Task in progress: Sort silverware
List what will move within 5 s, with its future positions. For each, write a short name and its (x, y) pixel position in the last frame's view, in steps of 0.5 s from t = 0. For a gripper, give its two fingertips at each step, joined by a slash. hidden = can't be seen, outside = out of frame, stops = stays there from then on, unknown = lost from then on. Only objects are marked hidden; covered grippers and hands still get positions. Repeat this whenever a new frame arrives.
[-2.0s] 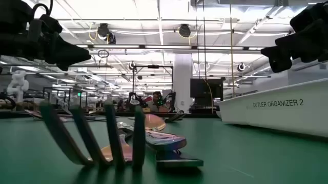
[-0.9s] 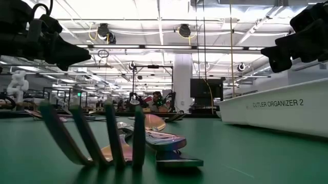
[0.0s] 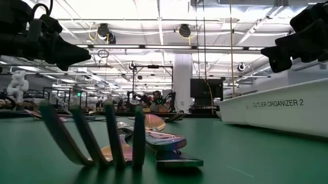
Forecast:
robot's left gripper: (90, 57)/(88, 54) (90, 57)/(88, 54) (90, 57)/(88, 54) (90, 58)/(88, 51) (90, 48)/(88, 40) (108, 40)/(106, 36) (111, 40)/(110, 36) (107, 56)/(108, 53) stops
robot's right gripper: (273, 44)/(261, 52) (273, 44)/(261, 52) (272, 43)/(260, 51) (270, 16)/(258, 28) (256, 13)/(249, 24) (211, 14)/(211, 18) (185, 49)/(182, 49) (186, 81)/(179, 79) (177, 98)/(167, 96) (175, 112)/(165, 111) (174, 122)/(166, 121)

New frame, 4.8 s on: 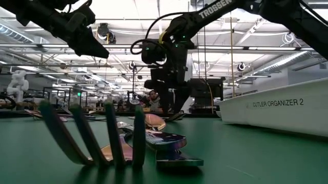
iridescent knife: (167, 117) (171, 118) (178, 87) (184, 56) (208, 31) (257, 14) (301, 25) (318, 50) hidden hidden hidden
robot's left gripper: (108, 56)/(108, 54) (108, 56)/(108, 54) (107, 53)/(107, 51) (95, 47)/(95, 44) (94, 47)/(94, 44) (101, 46)/(100, 43) (101, 50)/(99, 46) (102, 57)/(99, 52) (106, 46)/(102, 41) stops
robot's right gripper: (174, 117)/(165, 116) (174, 123)/(168, 122) (171, 114)/(170, 114) (173, 65)/(172, 65) (213, 23)/(213, 23) (260, 4)/(260, 5) outside outside outside outside outside

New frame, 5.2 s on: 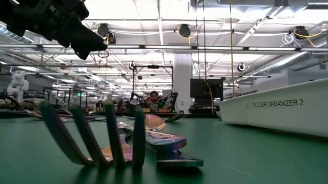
robot's left gripper: (106, 47)/(103, 41) (106, 47)/(103, 41) (106, 47)/(103, 41) (106, 46)/(103, 41) (106, 47)/(103, 40) (93, 38)/(88, 28) (80, 43)/(73, 34) (73, 32)/(66, 24) (78, 33)/(71, 26) (83, 39)/(78, 34) (84, 36)/(79, 31)
robot's right gripper: outside outside outside outside (320, 52)/(326, 57) (205, 28)/(209, 37) (159, 6)/(165, 20) (123, 16)/(132, 33) (92, 48)/(109, 59) (104, 91)/(122, 97) (113, 116)/(133, 119)

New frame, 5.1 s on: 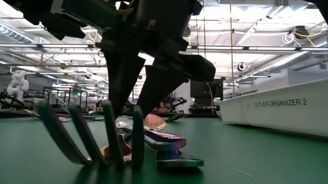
iridescent knife: (152, 136) (152, 138) (154, 134) (160, 103) (185, 53) (248, 31) (307, 42) hidden hidden hidden hidden
iridescent fork: (100, 139) (99, 140) (157, 142) (196, 142) stops
iridescent spoon: (168, 142) (169, 143) (194, 139) (211, 135) stops
robot's right gripper: (114, 117)/(134, 120) (118, 134)/(139, 135) (133, 137)/(135, 137) (124, 102)/(124, 102) (181, 64)/(181, 64) (234, 32)/(234, 32) outside outside outside outside outside

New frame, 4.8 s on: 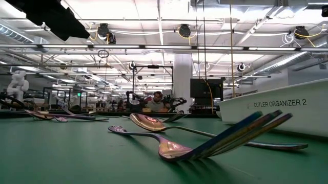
robot's left gripper: (88, 36)/(83, 30) (88, 36)/(83, 30) (89, 36)/(84, 31) (89, 37)/(84, 32) (89, 37)/(84, 32) (89, 37)/(84, 32) (72, 53)/(65, 47) (39, 77)/(32, 71) (10, 87)/(6, 84) (26, 91)/(23, 90) (39, 80)/(37, 77)
robot's right gripper: outside outside (308, 76)/(308, 76) (301, 100)/(301, 100) (318, 103)/(318, 103) (298, 78)/(298, 78) (229, 41)/(229, 41) (165, 25)/(165, 25) (141, 30)/(141, 30) (108, 33)/(108, 33) (79, 67)/(79, 67)

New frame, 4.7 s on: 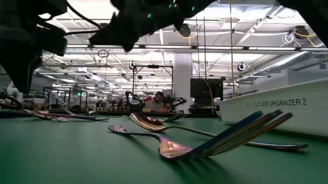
iridescent knife: (61, 115) (61, 115) (61, 115) (61, 115) (61, 115) (64, 112) (70, 105) (77, 99) (102, 81) (161, 61) (230, 58)
robot's left gripper: (26, 93)/(23, 92) (46, 69)/(45, 65) (54, 63)/(53, 58) (54, 63)/(53, 59) (55, 63)/(54, 59) (55, 64)/(54, 59) (55, 64)/(54, 59) (63, 60)/(61, 56) (66, 50)/(65, 46) (77, 25)/(75, 19) (88, 22)/(87, 16)
robot's right gripper: (89, 42)/(89, 42) (70, 78)/(70, 78) (68, 92)/(73, 94) (68, 108)/(72, 109) (72, 119)/(76, 118) (76, 114)/(76, 114) (82, 102)/(82, 102) (104, 104)/(104, 104) (128, 76)/(128, 76) (179, 60)/(179, 60) (247, 59)/(247, 59)

